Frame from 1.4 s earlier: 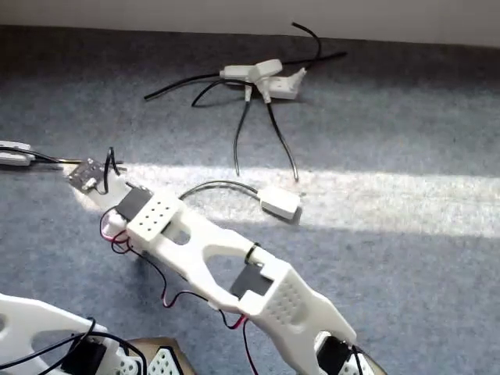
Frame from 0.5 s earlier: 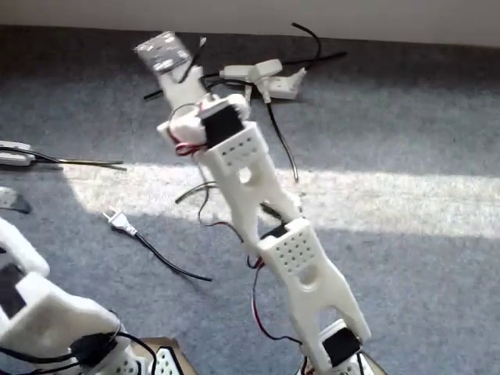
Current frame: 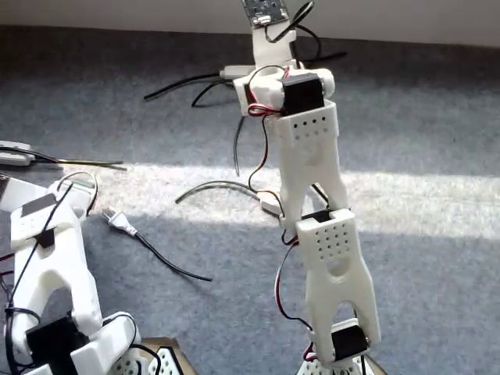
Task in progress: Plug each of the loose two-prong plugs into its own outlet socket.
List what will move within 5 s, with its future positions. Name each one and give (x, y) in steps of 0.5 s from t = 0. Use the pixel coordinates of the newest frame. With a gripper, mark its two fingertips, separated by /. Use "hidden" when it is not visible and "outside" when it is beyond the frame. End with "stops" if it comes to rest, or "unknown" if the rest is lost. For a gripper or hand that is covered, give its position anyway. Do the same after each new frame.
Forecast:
white two-prong plug with black cord: (121, 223) (121, 223) (121, 223) (121, 223) (124, 220) (126, 217) (153, 180) (208, 155) (218, 153) (217, 157) (217, 158)
left gripper: (55, 215)/(72, 209) (73, 221)/(90, 210) (91, 228)/(107, 211) (109, 234)/(125, 213) (114, 229)/(127, 212) (119, 223)/(130, 211) (146, 185)/(157, 176) (203, 152)/(215, 152) (213, 149)/(225, 151) (211, 154)/(223, 156) (211, 156)/(223, 158)
right gripper: (272, 84)/(287, 81) (272, 85)/(287, 82) (271, 85)/(287, 82) (271, 86)/(287, 83) (271, 86)/(287, 83) (271, 86)/(287, 83) (294, 78)/(309, 77) (394, 70)/(410, 74) (410, 69)/(425, 73) (404, 69)/(420, 73) (400, 69)/(416, 73)

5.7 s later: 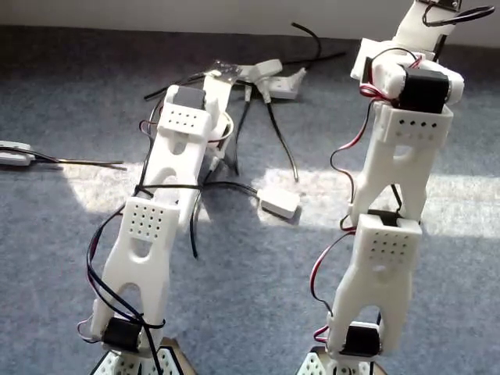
white two-prong plug with black cord: (216, 160) hidden hidden hidden hidden hidden hidden hidden (265, 98) (246, 30) (209, 57)
white socket with inserted plug 1: (239, 77) (239, 77) (239, 77) (239, 77) (239, 77) (240, 77) (240, 77) (247, 79) (285, 141) (292, 149) (292, 149)
white socket with inserted plug 2: (265, 74) (265, 74) (265, 74) (265, 74) (265, 74) (265, 74) (265, 74) (272, 73) hidden (276, 107) (276, 107)
white socket with inserted plug 3: (284, 86) (284, 86) (284, 86) (284, 86) (284, 86) (284, 86) (284, 86) (290, 85) (300, 96) (305, 102) (305, 102)
left gripper: (211, 157)/(223, 160) (215, 157)/(228, 161) (215, 157)/(227, 160) (216, 157)/(228, 161) (218, 156)/(230, 160) (219, 154)/(232, 157) (221, 152)/(234, 155) (245, 134)/(258, 138) (258, 96)/(272, 99) (235, 28)/(257, 31) (196, 52)/(226, 56)
right gripper: (398, 69)/(414, 73) (398, 69)/(414, 73) (398, 69)/(414, 73) (398, 69)/(414, 73) (398, 69)/(414, 73) (398, 69)/(414, 73) (398, 69)/(414, 73) (432, 66)/(448, 72) (432, 66)/(448, 72) (430, 66)/(446, 72) (419, 67)/(435, 72)

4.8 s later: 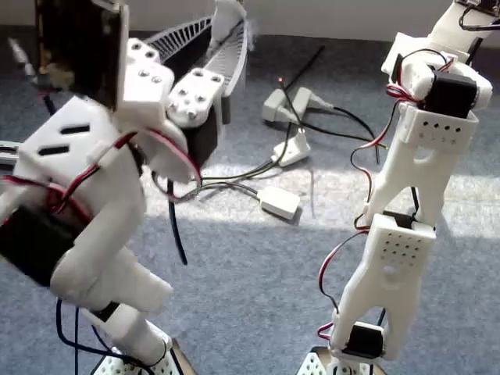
white two-prong plug with black cord: (227, 20) (182, 112) (191, 156) (215, 163) (223, 167) (232, 171) (233, 173) (233, 172) (233, 171) (233, 170) (237, 165)
left gripper: (213, 16)/(245, 20) (169, 108)/(199, 111) (182, 152)/(204, 153) (208, 158)/(225, 159) (218, 162)/(233, 163) (227, 166)/(242, 168) (229, 167)/(244, 170) (228, 168)/(243, 170) (228, 168)/(242, 167) (228, 168)/(243, 162) (231, 163)/(246, 156)
right gripper: (428, 66)/(444, 72) (406, 67)/(421, 71) (373, 67)/(389, 70) (336, 83)/(352, 84) (302, 110)/(317, 109) (267, 138)/(283, 134) (254, 151)/(268, 147) (251, 155)/(266, 150) (250, 157)/(265, 152) (251, 157)/(266, 152) (262, 154)/(277, 150)

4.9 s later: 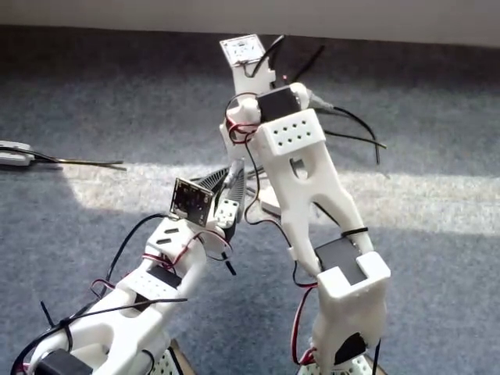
white two-prong plug with black cord: (234, 170) (250, 142) (193, 131) (168, 133) (167, 134) (170, 134) (172, 134) (172, 134) (172, 134) (201, 138) (237, 144)
white outlet socket with black cord: (279, 202) (279, 202) (279, 202) (279, 202) (279, 202) (279, 202) (288, 200) (275, 196) (249, 185) (243, 181) (244, 180)
left gripper: (229, 167)/(244, 159) (241, 146)/(256, 145) (187, 131)/(201, 132) (162, 135)/(176, 131) (161, 136)/(175, 131) (164, 136)/(178, 131) (165, 136)/(179, 131) (166, 136)/(179, 131) (166, 136)/(179, 131) (194, 138)/(207, 140) (230, 141)/(242, 150)
right gripper: (252, 157)/(267, 152) (303, 141)/(318, 139) (358, 148)/(372, 145) (288, 193)/(302, 177) (273, 210)/(287, 189) (273, 212)/(287, 191) (282, 207)/(298, 191) (268, 192)/(290, 195) (248, 176)/(274, 189) (288, 153)/(313, 162) (342, 127)/(366, 130)

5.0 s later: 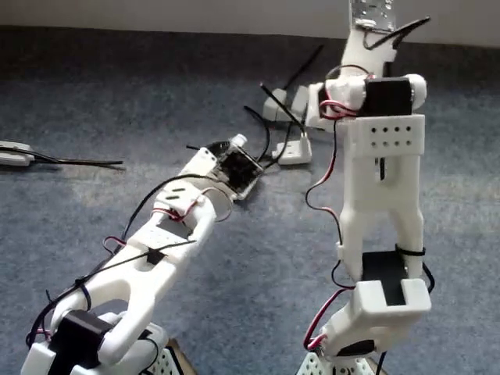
white two-prong plug with black cord: (237, 144) (236, 147) (236, 151) (236, 155) hidden hidden hidden hidden hidden hidden hidden
left gripper: (230, 141)/(242, 150) (230, 145)/(242, 152) (230, 149)/(242, 155) (230, 152)/(242, 157) (229, 158)/(242, 158) (230, 171)/(236, 162) (230, 176)/(236, 165) (231, 180)/(236, 169) (232, 184)/(237, 173) stops
right gripper: (342, 127)/(366, 130) (340, 152)/(362, 155) (337, 177)/(358, 179) (334, 202)/(354, 204) stops

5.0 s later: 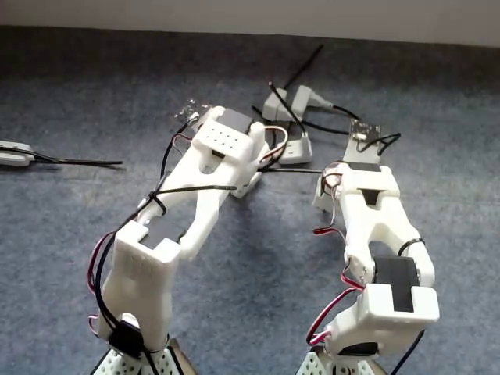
white two-prong plug with black cord: hidden hidden (237, 178) (235, 179) (233, 177) (226, 178) (216, 181) (205, 183) (226, 146) (254, 99) (272, 114)
white outlet socket with black cord: (245, 179) (246, 175) (246, 173) (245, 173) (244, 174) (239, 175) (231, 176) (223, 178) (242, 147) (268, 109) (273, 104)
white socket with inserted plug 1: (294, 151) (295, 151) (295, 151) (295, 151) hidden hidden hidden (294, 150) (294, 148) (294, 146) (298, 141)
left gripper: (234, 184)/(238, 173) (230, 185)/(240, 169) (216, 176)/(232, 154) (181, 164)/(197, 138) (159, 160)/(172, 133) (155, 158)/(166, 131) stops
right gripper: (334, 202)/(354, 204) (334, 202)/(354, 204) (334, 202)/(354, 204) (316, 192)/(339, 194) (267, 171)/(298, 179) (237, 163)/(267, 175) (227, 166)/(252, 177) (217, 169)/(237, 180) (235, 140)/(254, 150) (261, 103)/(280, 113) (264, 90)/(291, 98)

